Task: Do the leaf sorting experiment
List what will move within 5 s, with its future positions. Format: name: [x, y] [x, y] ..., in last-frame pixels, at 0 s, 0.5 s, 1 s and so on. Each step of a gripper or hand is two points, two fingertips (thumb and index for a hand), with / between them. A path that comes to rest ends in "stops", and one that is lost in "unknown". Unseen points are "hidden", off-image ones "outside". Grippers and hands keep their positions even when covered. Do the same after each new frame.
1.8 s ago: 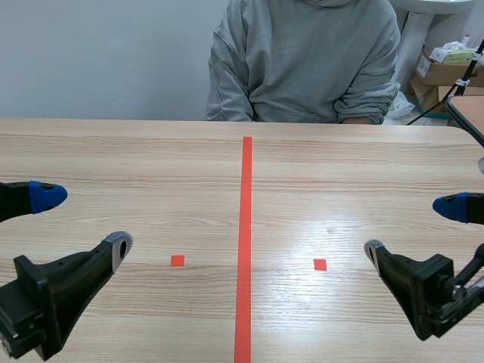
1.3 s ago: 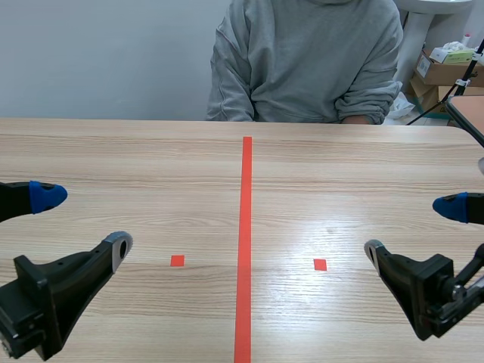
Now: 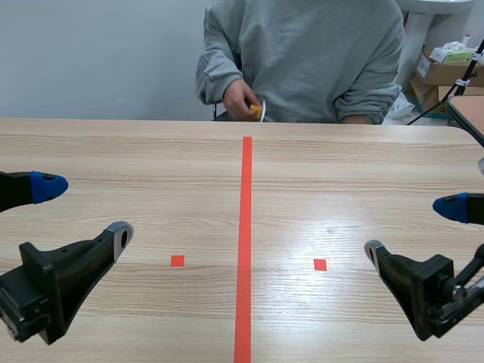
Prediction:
white card with brown fern leaf: [259, 113] [242, 171] [243, 241] stops
hand on the left: [259, 105]/[253, 114] [248, 168]/[228, 181] [253, 231]/[229, 240] [275, 131]/[247, 138] outside outside outside outside outside outside outside
robot's left gripper: [75, 192]/[131, 230] [75, 192]/[131, 230] [75, 192]/[131, 230] [75, 192]/[131, 230] [75, 192]/[131, 230] [75, 192]/[131, 230] [75, 192]/[131, 230] [75, 196]/[131, 235] [80, 204]/[127, 243] [144, 238]/[178, 280] [186, 244]/[217, 282]

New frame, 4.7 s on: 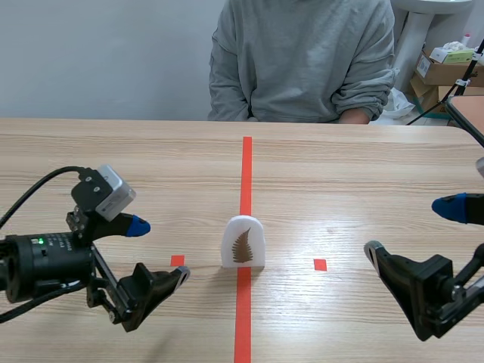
white card with brown fern leaf: [243, 241] [243, 241] [244, 243] [245, 245] [246, 247] [229, 216] [188, 186] [110, 159] [88, 169] [84, 173] [81, 175]
robot's left gripper: [154, 236]/[188, 274] [201, 240]/[234, 275] [230, 236]/[266, 270] [237, 236]/[272, 272] [252, 252]/[254, 254] [253, 252]/[254, 252] [173, 168]/[174, 169] [104, 149]/[104, 149] [91, 170]/[92, 170] [82, 173]/[96, 175] [63, 170]/[114, 181]

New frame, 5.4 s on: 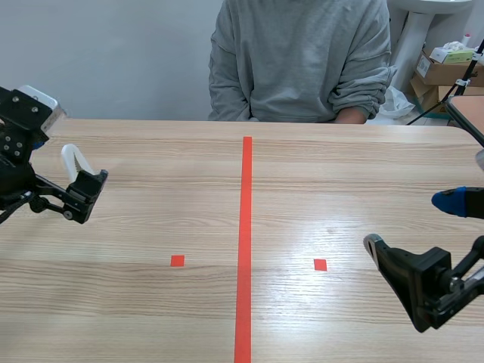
green leaf card on purple base: hidden hidden hidden [251, 88] [239, 170] [235, 174] stops
hand on the left: outside outside outside [263, 111]/[256, 122] [254, 200]/[232, 206] [254, 203]/[226, 209] [256, 191]/[213, 197] outside outside outside outside
robot's left gripper: [49, 146]/[106, 176] [98, 194]/[165, 245] [100, 202]/[169, 253] [100, 203]/[169, 254] [112, 209]/[177, 266] [113, 210]/[178, 267] [113, 210]/[178, 267] [113, 210]/[178, 267] [113, 210]/[178, 267] [108, 216]/[169, 269] [121, 187]/[162, 228]

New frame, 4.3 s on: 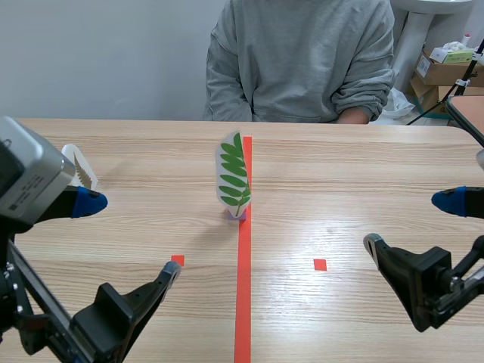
green leaf card on purple base: [234, 176] [234, 176] [234, 176] [234, 176] [234, 176] [235, 180] [238, 188] [238, 188] [139, 161] [70, 167] [39, 185]
robot's left gripper: [113, 210]/[178, 267] [106, 208]/[151, 254] [158, 186]/[193, 225] [197, 172]/[234, 203] [231, 171]/[267, 202] [231, 175]/[264, 210] [247, 190]/[247, 190] [247, 190]/[247, 190] [179, 161]/[179, 161] [72, 166]/[72, 166] [47, 193]/[47, 193]
robot's right gripper: [368, 231]/[433, 196] [368, 231]/[433, 196] [368, 231]/[433, 196] [368, 231]/[433, 196] [368, 231]/[433, 196] [368, 227]/[433, 191] [368, 227]/[433, 191] [368, 227]/[433, 191] [368, 227]/[433, 191] [368, 227]/[433, 191] [368, 221]/[433, 185]

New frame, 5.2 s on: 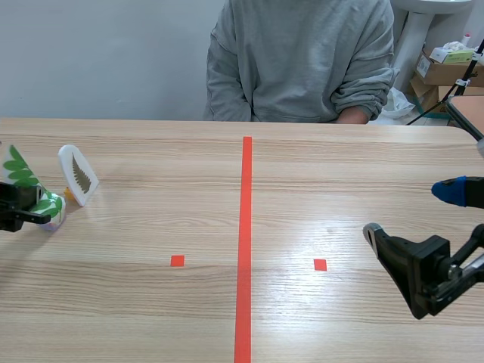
tall white card with grass spike: hidden hidden hidden hidden hidden hidden hidden [234, 169] [245, 198] [246, 205] [246, 203]
hand on the left: outside outside outside outside outside outside outside [256, 194]/[232, 200] [257, 218]/[232, 222] [259, 225]/[234, 228] outside
robot's left gripper: [41, 193]/[41, 193] [27, 191]/[62, 197] outside/[42, 163] [15, 193]/[55, 222] [52, 187]/[98, 226] [98, 210]/[141, 252] [99, 208]/[142, 247] stops
robot's right gripper: [368, 221]/[433, 185] [368, 221]/[433, 185] [368, 221]/[433, 185] [368, 221]/[433, 185] [368, 221]/[433, 185] [368, 221]/[433, 185] [369, 226]/[433, 190] [369, 227]/[434, 192] [371, 237]/[435, 201] stops

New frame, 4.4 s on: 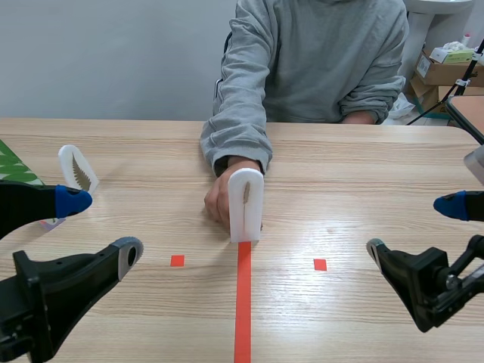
robot's right gripper: [371, 237]/[435, 201] [371, 237]/[435, 201] [371, 237]/[435, 201] [371, 237]/[435, 201] [371, 239]/[435, 203] [374, 232]/[436, 196] [358, 199]/[396, 169] [297, 197]/[324, 166] [245, 223]/[265, 188] [228, 227]/[248, 190] [231, 223]/[247, 194]

